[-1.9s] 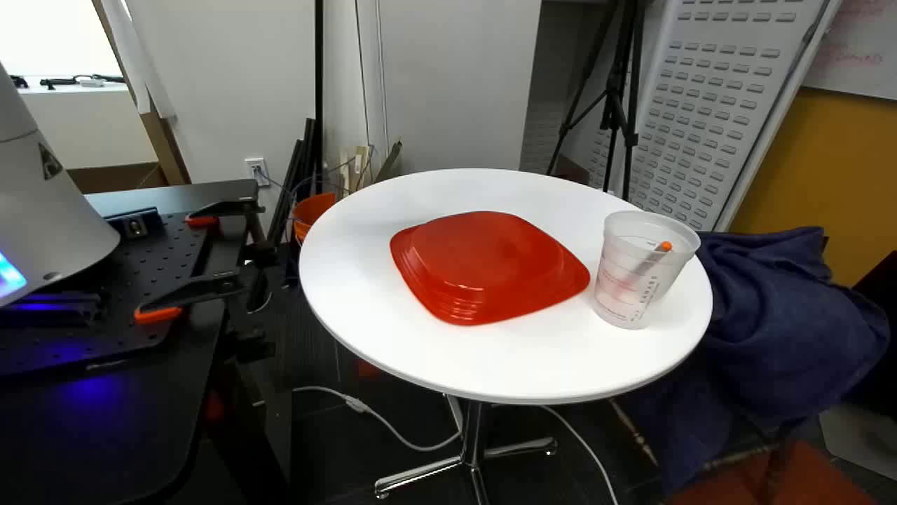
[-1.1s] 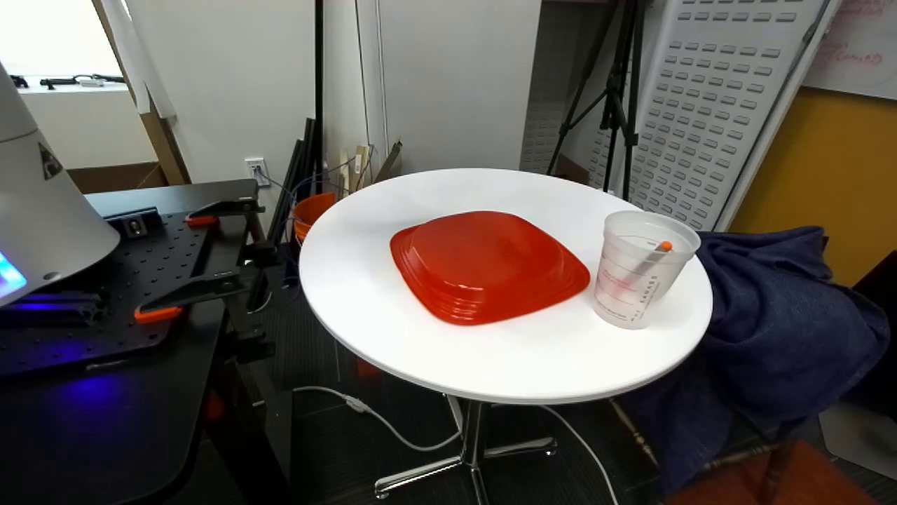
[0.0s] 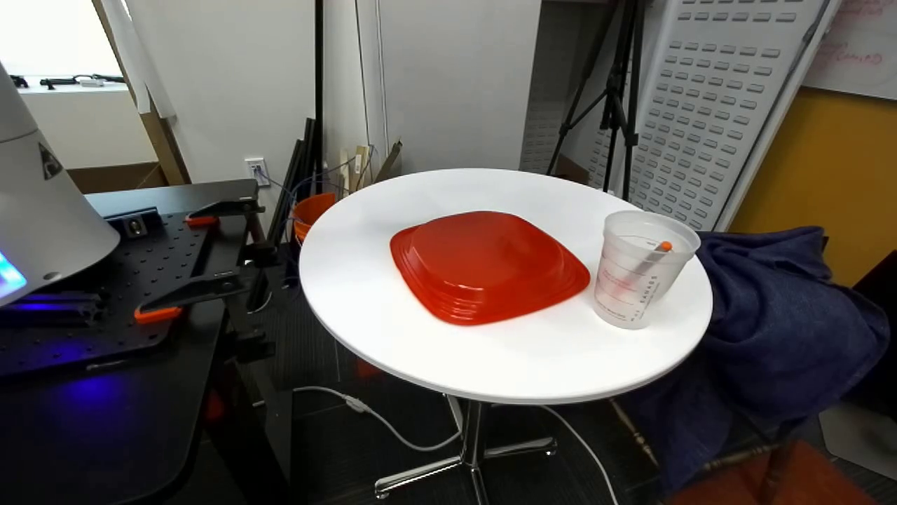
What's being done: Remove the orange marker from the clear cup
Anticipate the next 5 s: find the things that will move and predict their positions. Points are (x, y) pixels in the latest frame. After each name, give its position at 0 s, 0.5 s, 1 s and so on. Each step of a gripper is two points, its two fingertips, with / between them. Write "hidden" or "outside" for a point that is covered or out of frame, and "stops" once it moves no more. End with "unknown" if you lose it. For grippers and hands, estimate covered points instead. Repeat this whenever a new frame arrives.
gripper: outside outside outside outside outside/(651, 22) (740, 47)/(629, 62) (726, 87)/(618, 91) (704, 125)/(605, 120) (703, 128)/(604, 122) (702, 149)/(604, 139) (703, 169)/(619, 158)

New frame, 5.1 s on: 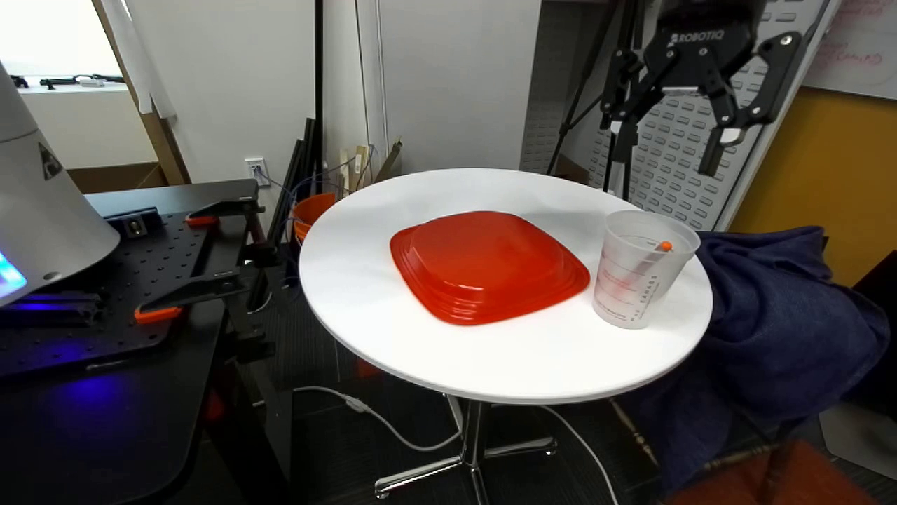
gripper: (705, 175)/(623, 163) (710, 198)/(633, 185) (700, 222)/(632, 207) (693, 229)/(642, 217) (685, 237)/(635, 224) (679, 243)/(632, 229) (675, 248)/(629, 233) (673, 254)/(628, 238) (663, 254)/(620, 237) (660, 249)/(617, 231) (670, 251)/(627, 234)

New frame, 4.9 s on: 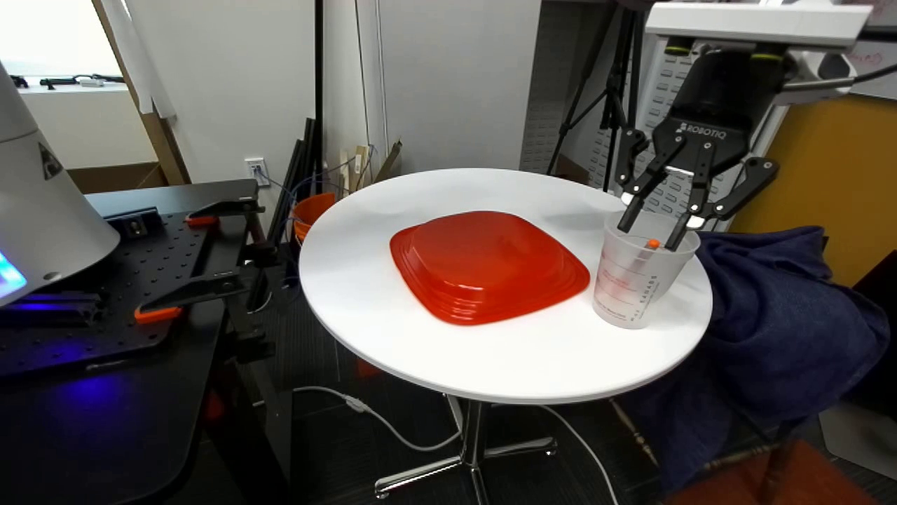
orange marker: (631, 271) (632, 272) (632, 272) (632, 272) (632, 272) (631, 271) (638, 271) (644, 265) (646, 250) (654, 223) (671, 191)
gripper: (669, 250)/(625, 233) (676, 260)/(632, 242) (668, 261)/(626, 244) (662, 259)/(620, 241) (659, 261)/(620, 244) (648, 262)/(625, 252) (644, 259)/(633, 255) (652, 253)/(641, 249) (655, 242)/(644, 237) (662, 215)/(649, 211) (676, 176)/(663, 174)

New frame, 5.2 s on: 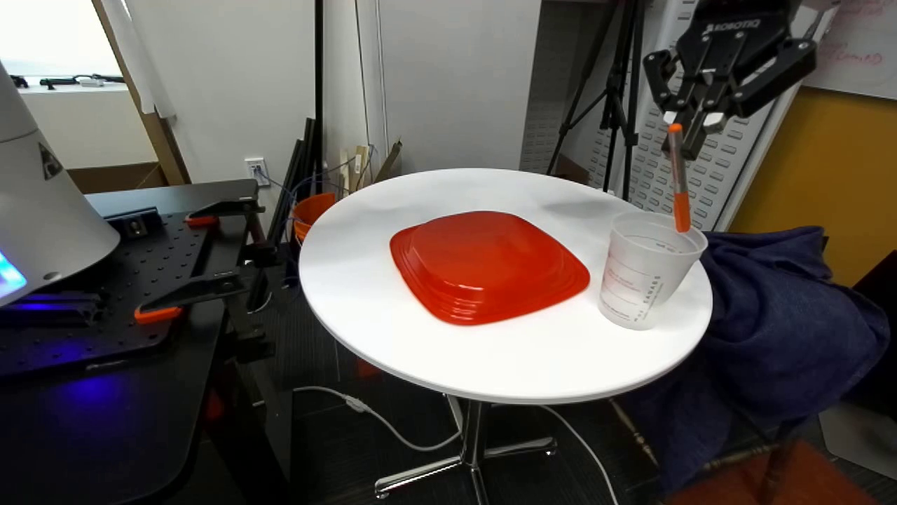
orange marker: (680, 178) (687, 151) (695, 124) (682, 112) (648, 111) (616, 116) (590, 118) (571, 111) (558, 113) (542, 137) (522, 193)
gripper: (686, 160)/(672, 158) (704, 117)/(690, 117) (705, 97)/(691, 98) (684, 91)/(672, 93) (650, 91)/(640, 93) (614, 100)/(605, 102) (589, 105)/(581, 107) (567, 95)/(560, 96) (553, 93)/(547, 95) (539, 105)/(534, 106) (545, 109)/(519, 115)

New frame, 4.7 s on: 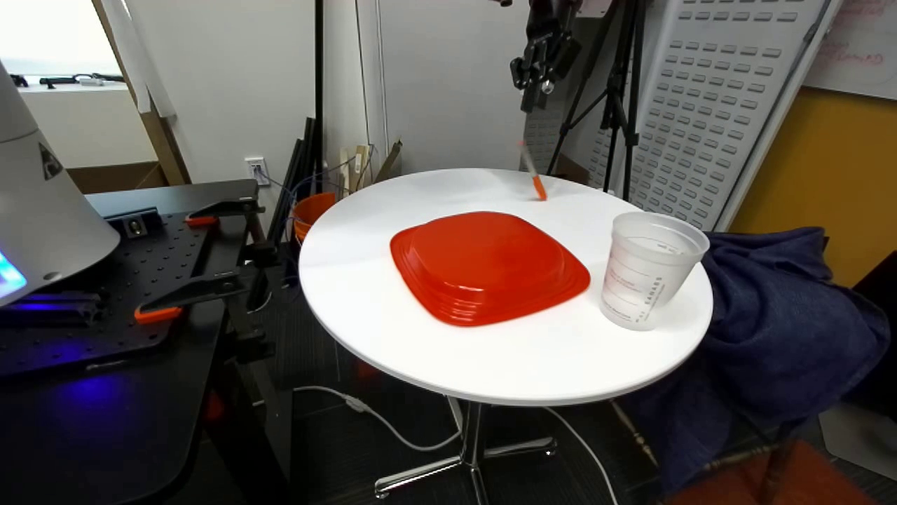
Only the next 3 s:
orange marker: (533, 171) (517, 204) stops
gripper: (539, 109)/(528, 111) (549, 106)/(517, 114) (552, 103)/(514, 112) (536, 88)/(507, 99) (530, 89)/(509, 98) (515, 103)/(499, 109) (484, 108)/(471, 112)

